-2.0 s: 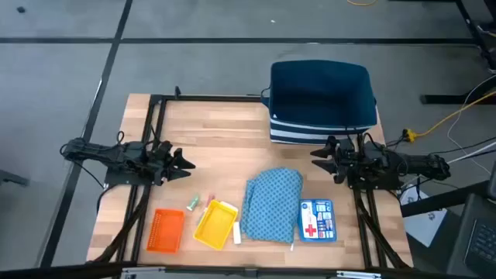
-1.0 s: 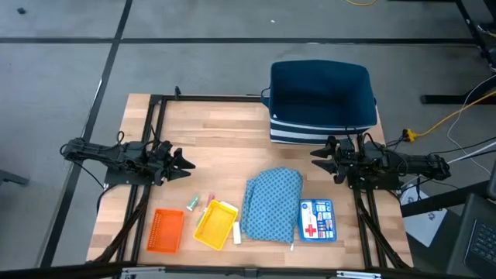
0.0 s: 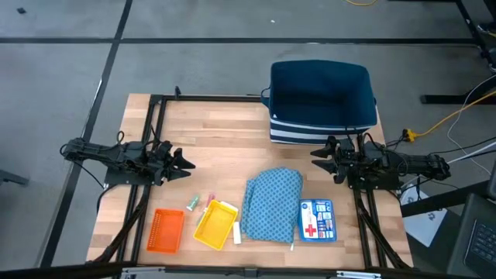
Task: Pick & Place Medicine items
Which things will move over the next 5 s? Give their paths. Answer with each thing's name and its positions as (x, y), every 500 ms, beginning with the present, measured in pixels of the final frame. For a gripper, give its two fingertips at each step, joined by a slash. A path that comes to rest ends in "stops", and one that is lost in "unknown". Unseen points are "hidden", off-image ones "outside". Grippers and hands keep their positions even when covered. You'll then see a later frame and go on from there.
robot's left gripper: (196, 168)/(192, 175) (196, 168)/(192, 175) (196, 168)/(192, 175) (196, 158)/(193, 164) (183, 126)/(182, 129) (183, 125)/(182, 128) (182, 124)/(180, 125) (194, 143)/(191, 143) (190, 162)/(193, 167) (168, 174)/(173, 183) (165, 172)/(169, 181)
robot's right gripper: (312, 161)/(311, 153) (315, 144)/(314, 141) (320, 130)/(318, 131) (320, 127)/(318, 130) (319, 127)/(319, 128) stops

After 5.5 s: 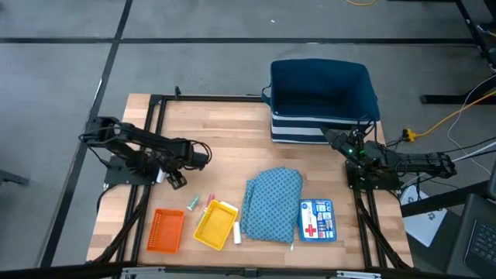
white gauze roll: (162, 173) (161, 174) (162, 177) (186, 174) (217, 153) (209, 155) (203, 180) (190, 204) (176, 219) (167, 228) (169, 229)
robot's left gripper: (163, 168)/(169, 177) (158, 168)/(164, 177) (163, 174)/(167, 179) (188, 175)/(188, 176) (224, 148)/(224, 148) (207, 161)/(207, 162) (204, 186)/(204, 187) (190, 207)/(190, 208) (175, 220)/(175, 220) (165, 227)/(166, 228) (162, 225)/(165, 231)
robot's right gripper: (321, 126)/(321, 126) (320, 127)/(320, 127) (319, 128)/(320, 128) (319, 127)/(320, 128) (319, 128)/(320, 129) (312, 152)/(309, 152) (309, 160)/(306, 161) (293, 166)/(294, 164) (282, 172)/(284, 170) (276, 176)/(278, 174) (276, 175)/(278, 174)

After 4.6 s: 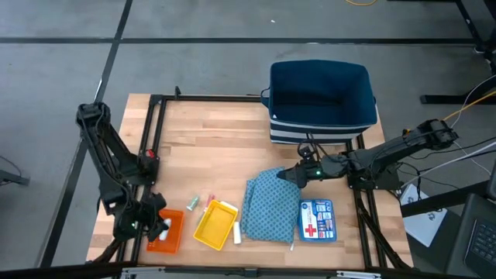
robot's left gripper: (165, 227)/(166, 229) (162, 224)/(165, 230) (177, 199)/(178, 204) (188, 165)/(188, 169) (206, 173)/(208, 179) (221, 167)/(222, 175) (224, 178)/(223, 186) (223, 183)/(222, 192) (220, 191)/(219, 199) (219, 198)/(217, 206) (227, 192)/(224, 201)

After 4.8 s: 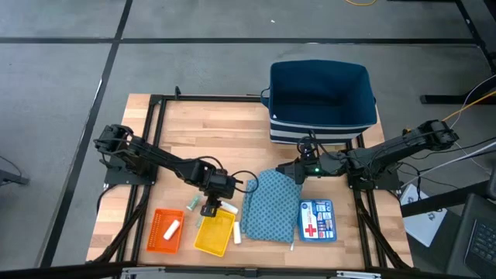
robot's left gripper: (224, 196)/(222, 205) (228, 196)/(225, 204) (227, 199)/(224, 207) (235, 184)/(235, 192) (247, 191)/(245, 199) (247, 193)/(245, 201) (246, 199)/(242, 207) (248, 177)/(249, 185) (226, 154)/(230, 161) (204, 146)/(208, 153) (199, 149)/(202, 157)
robot's right gripper: (275, 169)/(278, 166) (275, 169)/(278, 167) (276, 169)/(278, 167) (276, 169)/(278, 167) (276, 169)/(278, 167) (276, 173)/(278, 171) (276, 170)/(279, 168) (267, 176)/(268, 174) (250, 232)/(253, 227) (234, 241)/(241, 239) (234, 243)/(242, 242)

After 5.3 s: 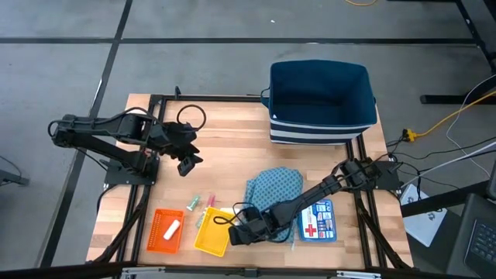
white gauze roll: hidden hidden (238, 235) (240, 238) (242, 240) (234, 231) (222, 221) (219, 214) (221, 218) (220, 216) (211, 217)
robot's left gripper: (199, 149)/(203, 157) (199, 150)/(203, 157) (199, 150)/(202, 157) (199, 149)/(203, 157) (200, 150)/(202, 158) (211, 162)/(208, 172) (209, 186)/(202, 196) (217, 195)/(211, 206) (219, 206)/(210, 215) (218, 208)/(210, 217) (219, 209)/(216, 212)
robot's right gripper: (238, 240)/(247, 239) (233, 233)/(242, 232) (233, 238)/(241, 238) (235, 240)/(237, 240) (243, 245)/(245, 244) (230, 227)/(231, 226) (222, 224)/(223, 224) (220, 220)/(220, 219) stops

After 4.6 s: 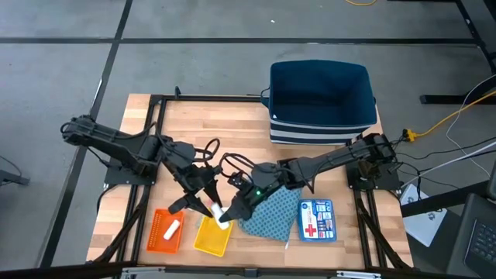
white gauze roll: (220, 216) (209, 217) (198, 219) (160, 213) (159, 229) (163, 234) (168, 239) (171, 243) stops
robot's left gripper: (219, 208)/(211, 217) (218, 210)/(216, 212) (199, 214)/(198, 215) (162, 212)/(161, 213) (160, 226)/(160, 227) (162, 226)/(162, 232) (164, 224)/(164, 233) (197, 212)/(197, 219) (216, 198)/(217, 206) (231, 191)/(232, 201) (232, 192)/(233, 202)
robot's right gripper: (219, 219)/(220, 218) (219, 218)/(219, 218) (226, 235)/(228, 229) (231, 235)/(236, 227) (229, 231)/(234, 223) (230, 233)/(234, 224) (230, 234)/(234, 225) (229, 231)/(233, 222) (229, 228)/(232, 220) (231, 234)/(235, 225) (237, 240)/(239, 231)

